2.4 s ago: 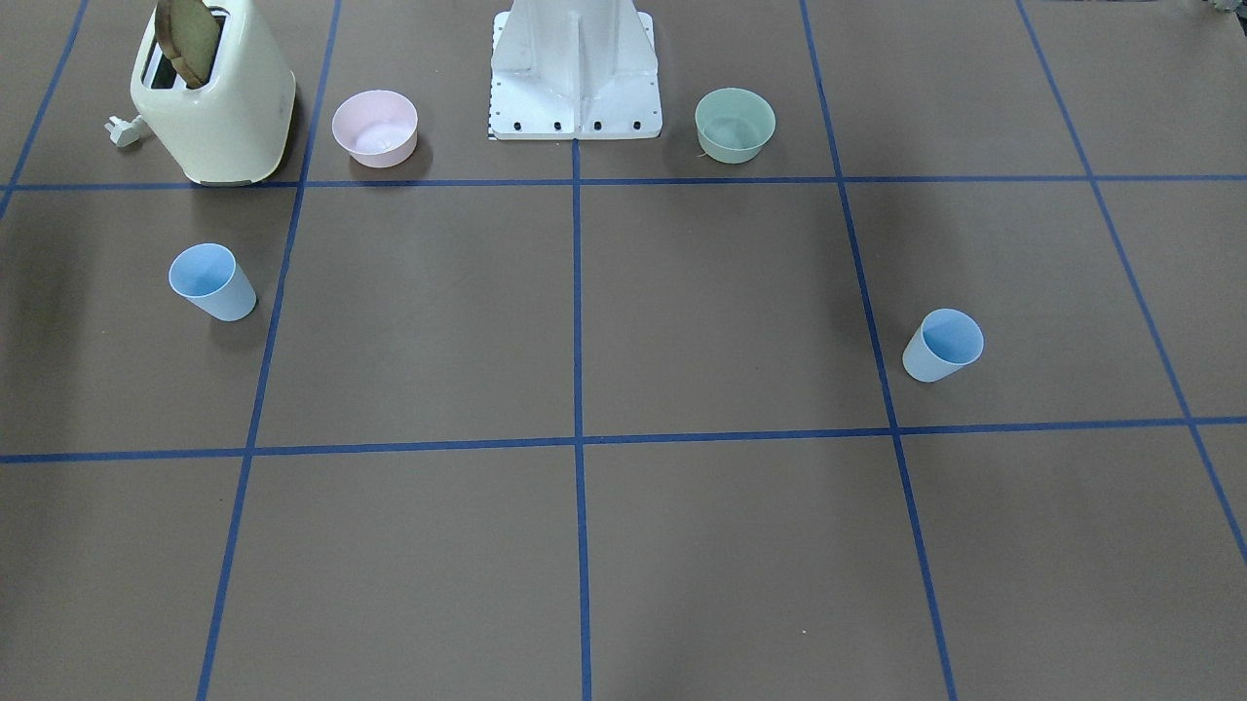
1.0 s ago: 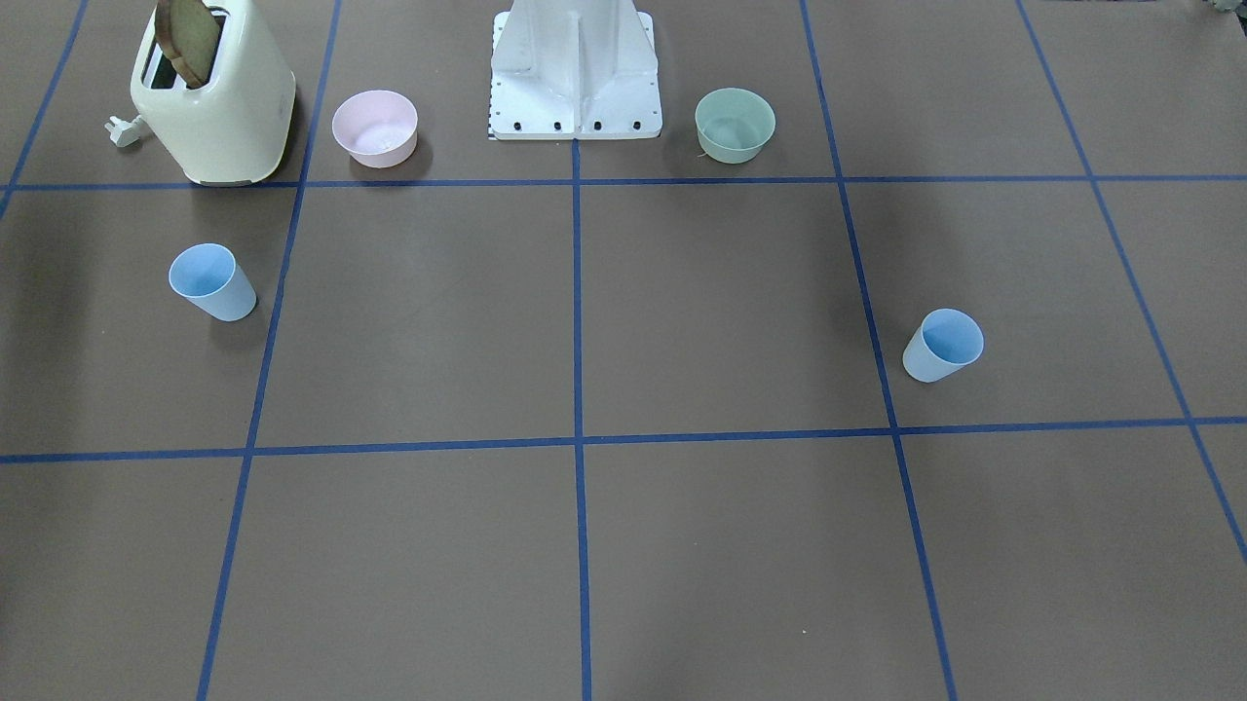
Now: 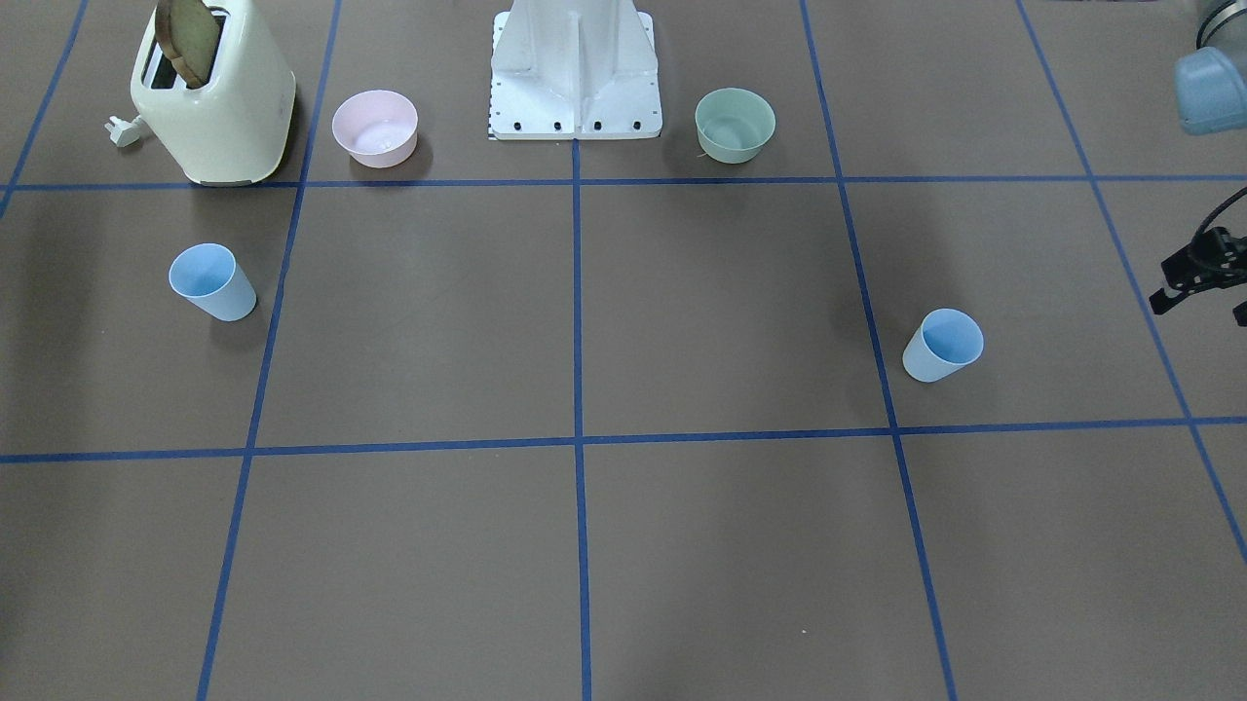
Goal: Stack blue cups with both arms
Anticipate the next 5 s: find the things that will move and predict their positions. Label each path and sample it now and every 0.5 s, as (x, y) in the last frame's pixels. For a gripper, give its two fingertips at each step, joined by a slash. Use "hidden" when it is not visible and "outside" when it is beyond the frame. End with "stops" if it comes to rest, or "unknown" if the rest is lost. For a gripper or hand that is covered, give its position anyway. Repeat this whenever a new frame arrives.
light blue cup: (943, 345) (943, 345) (943, 345) (943, 345) (943, 345) (943, 345) (935, 345) (915, 346) (895, 346) (839, 340) (762, 330)
robot's left gripper: (1235, 319)/(1156, 307) (1121, 352)/(1047, 344) (1064, 367)/(992, 359) (1025, 357)/(957, 349) (1023, 353)/(956, 344) (1013, 350)/(950, 342) (1000, 351)/(958, 345) (975, 349)/(973, 349) (945, 350)/(943, 349) (879, 341)/(877, 341) (791, 327)/(788, 326)
robot's right gripper: outside outside outside outside outside outside outside outside outside outside (66, 306)/outside

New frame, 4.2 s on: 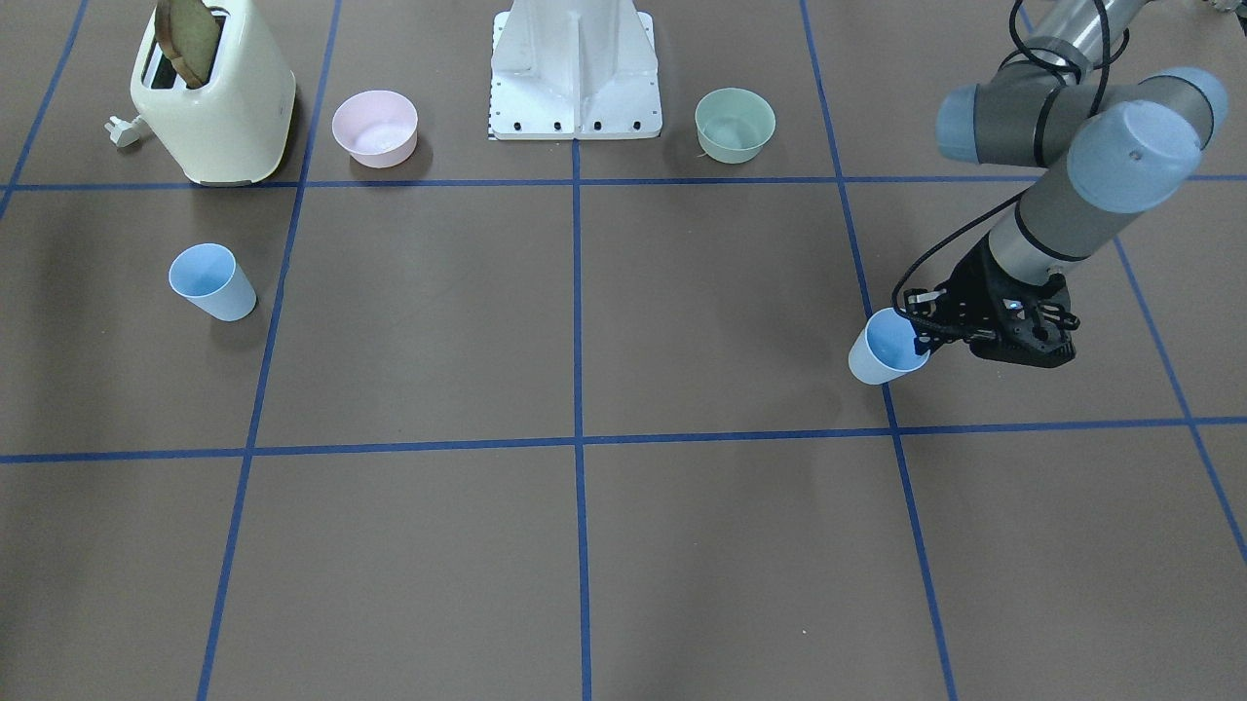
light blue cup: (888, 347) (812, 337) (737, 327) (704, 323) (684, 321) (684, 321) (684, 321) (682, 321) (677, 320) (672, 320) (660, 318)
robot's left gripper: (923, 349)/(921, 349) (848, 335)/(846, 335) (773, 324)/(770, 324) (729, 318)/(727, 318) (719, 316)/(717, 316) (719, 315)/(716, 315) (720, 315)/(718, 315) (719, 316)/(717, 316) (719, 316)/(717, 317) (719, 316)/(717, 316) (689, 315)/(687, 315)
robot's right gripper: outside outside (101, 300)/(19, 316) (156, 269)/(82, 284) (195, 271)/(122, 283) (207, 266)/(134, 277) (209, 266)/(136, 278) (212, 271)/(140, 283) (210, 276)/(150, 287) (190, 284)/(188, 284) (188, 297)/(186, 298)

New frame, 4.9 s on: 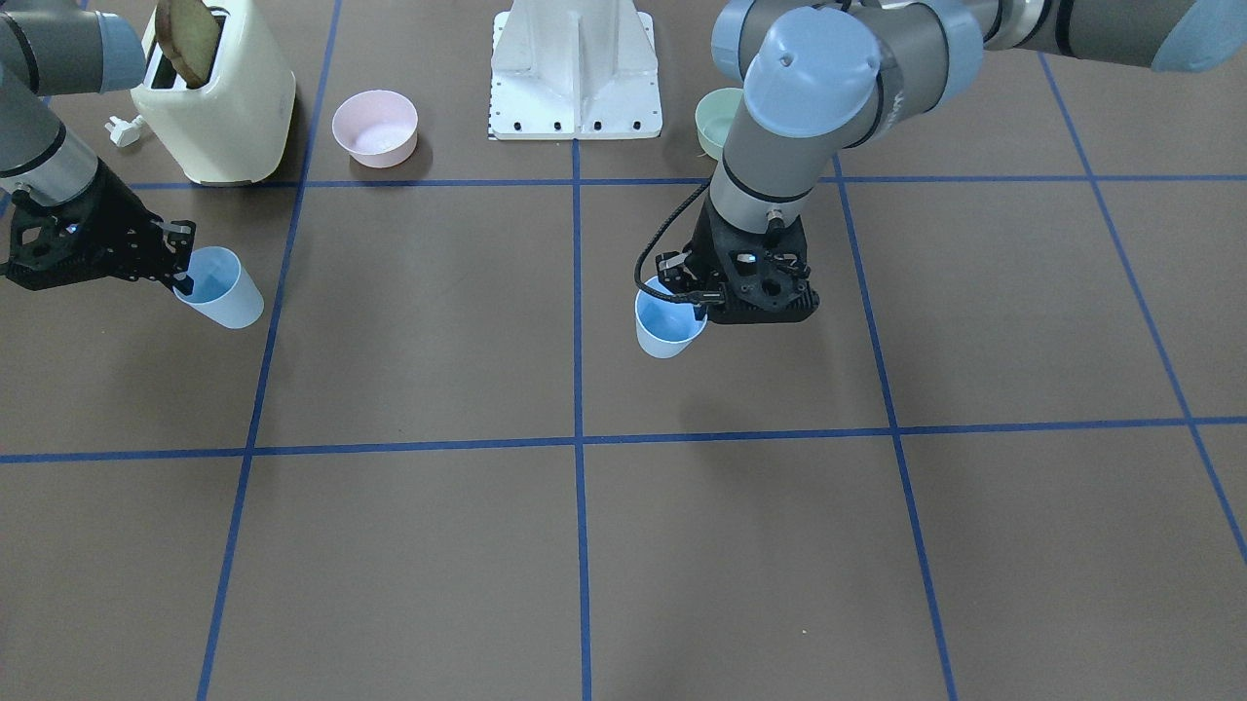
light blue cup: (668, 319) (637, 316) (605, 312) (581, 309) stops
light blue cup: (218, 286) (218, 302) (217, 317) (216, 329) (218, 330) (255, 323) (360, 304) (481, 282) (577, 266) (580, 270) (582, 275)
robot's left gripper: (704, 315)/(702, 315) (645, 311)/(643, 312) (615, 306)/(614, 307) (614, 305)/(612, 305) (617, 306)/(602, 306) (675, 291)/(608, 287) (902, 310)/(822, 293) (1077, 325)/(992, 302) (1176, 309)/(1089, 285) outside/(1168, 280) outside/(1176, 280)
robot's right gripper: (189, 291)/(187, 292) (186, 320)/(184, 320) (181, 328)/(179, 329) (181, 330)/(178, 330) (180, 331)/(177, 331) (209, 327)/(207, 327) (368, 291)/(366, 291) (492, 253)/(489, 253) (546, 263)/(544, 263) (551, 274)/(549, 274) (556, 277)/(554, 277)

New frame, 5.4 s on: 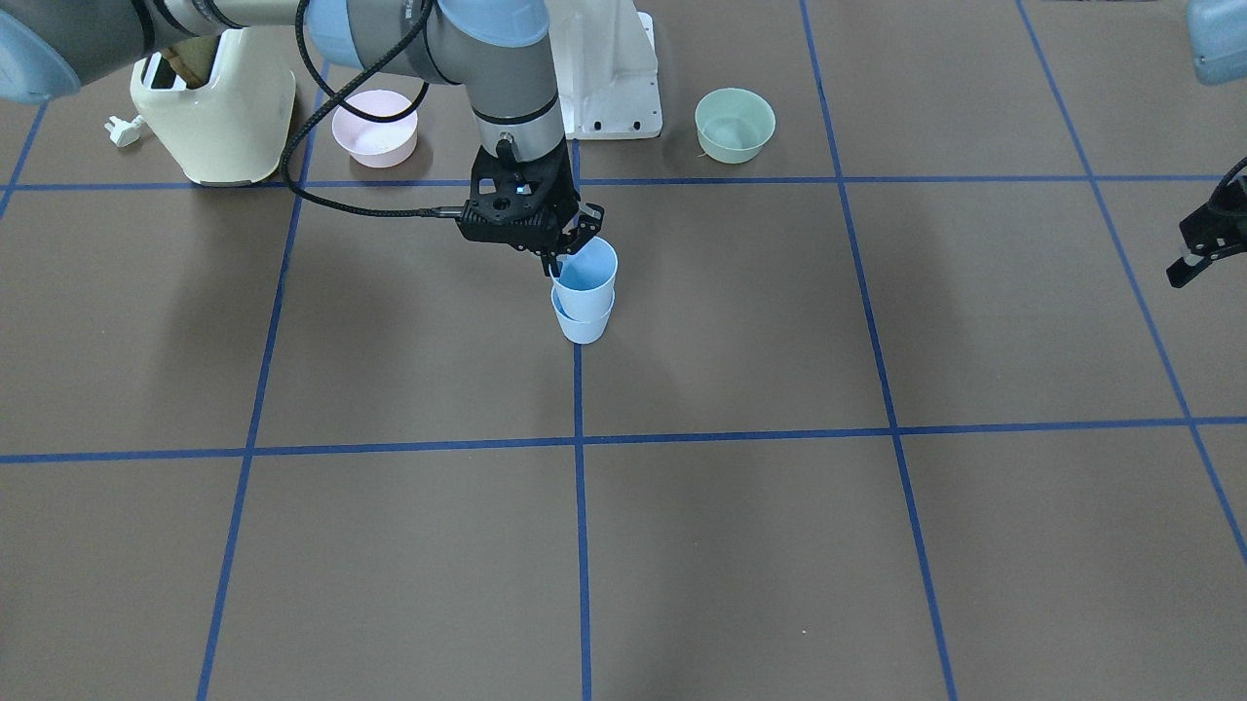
robot's left gripper: outside/(1176, 281) outside/(1176, 281) outside/(1175, 282) outside/(1174, 283) outside/(1175, 284) outside/(1184, 279) outside/(1224, 270) outside outside outside outside
robot's right gripper: (554, 273)/(552, 273) (553, 269)/(551, 269) (552, 270)/(550, 270) (556, 268)/(548, 268) (575, 266)/(518, 264) (491, 318)/(408, 321) (198, 382)/(98, 397) outside outside outside outside

